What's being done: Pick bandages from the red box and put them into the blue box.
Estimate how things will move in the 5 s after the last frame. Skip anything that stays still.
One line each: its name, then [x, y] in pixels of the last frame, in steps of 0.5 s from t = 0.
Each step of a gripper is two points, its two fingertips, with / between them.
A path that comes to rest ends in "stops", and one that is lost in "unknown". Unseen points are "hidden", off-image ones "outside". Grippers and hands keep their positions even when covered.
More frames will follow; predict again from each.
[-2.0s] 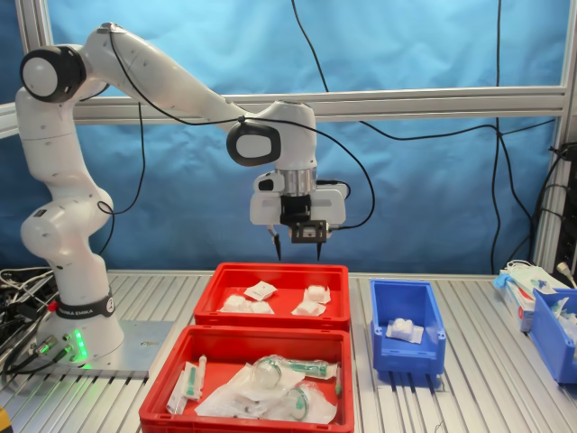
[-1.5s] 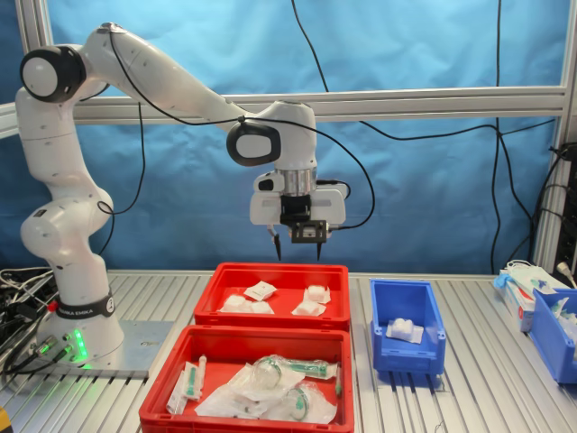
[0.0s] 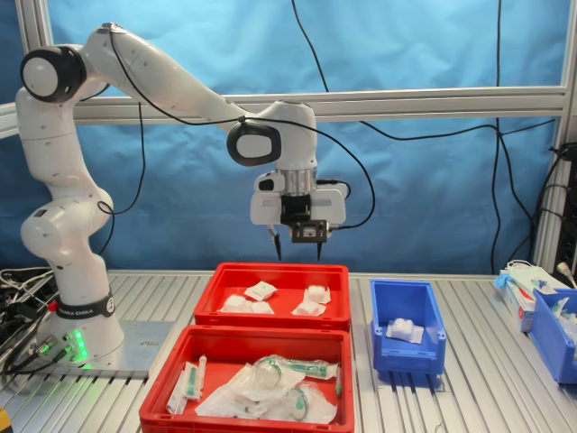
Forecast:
gripper: [281, 254]/[318, 254] [282, 254]/[318, 254] [289, 258]/[324, 257] [295, 274]/[328, 274] [304, 281]/[337, 283] [309, 286]/[340, 288] [307, 287]/[338, 289] [304, 289]/[335, 291] [303, 291]/[333, 293] [303, 299]/[333, 300] [301, 303]/[330, 305]

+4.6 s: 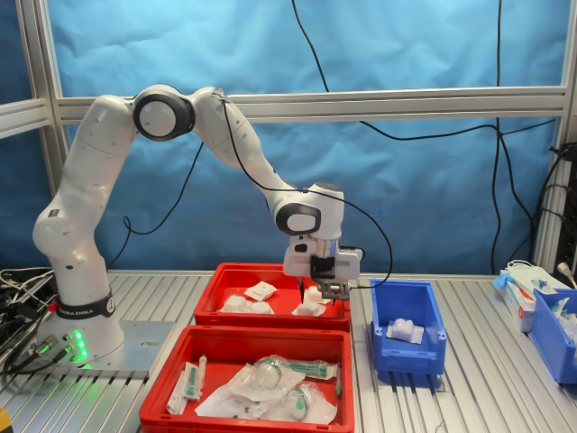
gripper: [303, 300]/[332, 301] [301, 303]/[330, 305] [299, 301]/[328, 302] [298, 301]/[327, 302] [298, 303]/[327, 303] [299, 309]/[328, 309] [299, 310]/[328, 311] [305, 311]/[323, 312] [311, 311]/[318, 312] [313, 312]/[317, 312] [314, 303]/[318, 304]

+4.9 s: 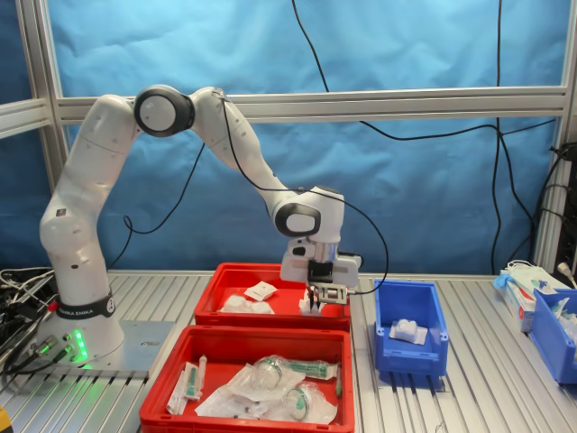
white wrapped bandage: [312, 306] [329, 284] [352, 268] [377, 254] [400, 258] [406, 258] [413, 259] [414, 260] [403, 324] [400, 340] [400, 340]
gripper: [312, 309]/[316, 309] [330, 282]/[334, 282] [354, 264]/[358, 264] [377, 248]/[382, 247] [399, 253]/[403, 253] [409, 256]/[413, 255] [411, 254]/[415, 253] [411, 253]/[415, 252] [406, 254]/[420, 251] [397, 256]/[429, 250] [396, 255]/[431, 249]

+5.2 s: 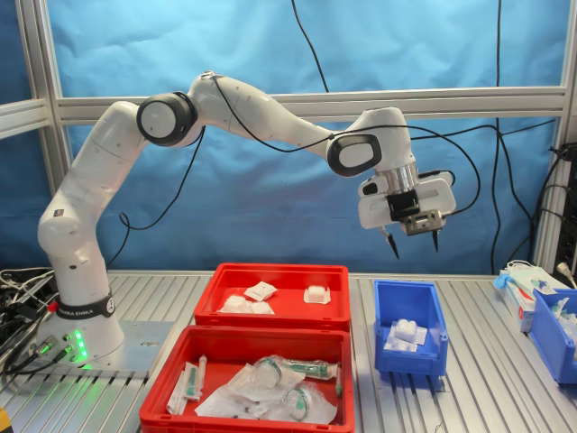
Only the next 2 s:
gripper: [397, 252]/[432, 244] [387, 235]/[423, 227] [361, 227]/[397, 220] [322, 228]/[357, 224] [302, 226]/[339, 225]

